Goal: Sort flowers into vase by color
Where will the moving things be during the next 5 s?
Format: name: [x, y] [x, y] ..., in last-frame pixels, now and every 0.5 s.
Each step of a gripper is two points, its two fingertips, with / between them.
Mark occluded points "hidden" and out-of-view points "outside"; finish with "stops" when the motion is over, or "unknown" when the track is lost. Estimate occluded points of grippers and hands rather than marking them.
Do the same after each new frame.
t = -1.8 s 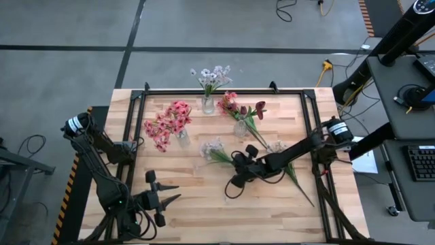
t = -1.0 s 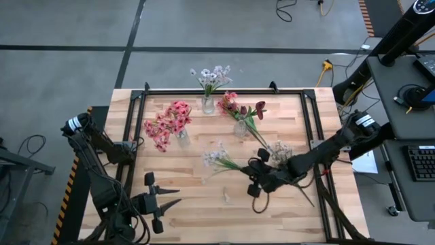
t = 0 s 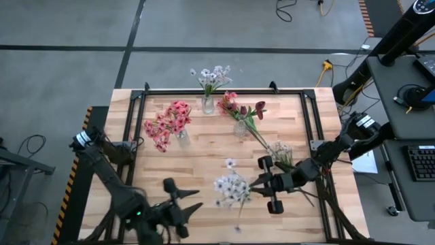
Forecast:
white flower bunch: [233, 189] [231, 197] [229, 205] [223, 202] [217, 197] [217, 190] [226, 185] [228, 181] [227, 178] [229, 179] [230, 171]
robot's left gripper: [200, 192]/[203, 203] [224, 192]/[225, 204] [228, 193]/[228, 205] [230, 190]/[230, 202] [230, 193]/[230, 194] [225, 190]/[225, 190] [215, 186]/[215, 186] [214, 184]/[214, 184] [214, 183]/[214, 183] [214, 180]/[214, 180] [213, 180]/[213, 180]
robot's right gripper: [248, 189]/[248, 188] [244, 203]/[243, 202] [234, 202]/[234, 201] [225, 200]/[224, 199] [224, 199]/[224, 198] [220, 189]/[220, 181] [215, 188]/[216, 175] [215, 184]/[217, 171] [215, 182]/[216, 172] [215, 186]/[215, 173] [213, 177]/[214, 170]

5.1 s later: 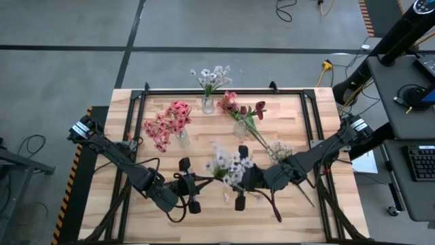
white flower bunch: [230, 169] [233, 136] [236, 103] [230, 79] [211, 69] [205, 67] [203, 74] [208, 78] [211, 72] stops
robot's left gripper: [213, 180]/[213, 180] [211, 174]/[213, 180] [201, 180]/[203, 191] [164, 162]/[170, 173] [150, 140]/[156, 152] [141, 116]/[147, 127] [140, 115]/[147, 127] [141, 116]/[148, 128] [142, 116]/[148, 127] [141, 104]/[149, 114] [141, 104]/[148, 114]
robot's right gripper: [214, 176]/[214, 172] [217, 175]/[217, 174] [218, 137]/[218, 137] [211, 86]/[211, 85] [202, 76]/[202, 75] [200, 81]/[200, 80] [202, 89]/[202, 88] [203, 91]/[203, 91] [204, 84]/[205, 83] [207, 75]/[207, 74] [204, 79]/[204, 78]

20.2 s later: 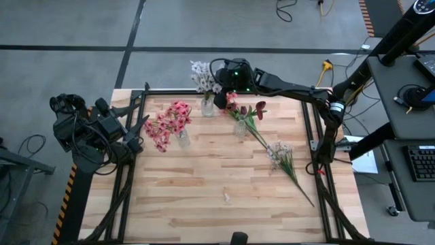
robot's right gripper: [207, 91]/[210, 83] [207, 89]/[209, 86] [208, 88]/[208, 87] [208, 88]/[208, 88] [208, 91]/[208, 91] [207, 93]/[207, 92] [207, 94]/[207, 93] [206, 93]/[208, 88] [208, 86]/[211, 79] [219, 80]/[221, 73] [249, 120]/[251, 114]

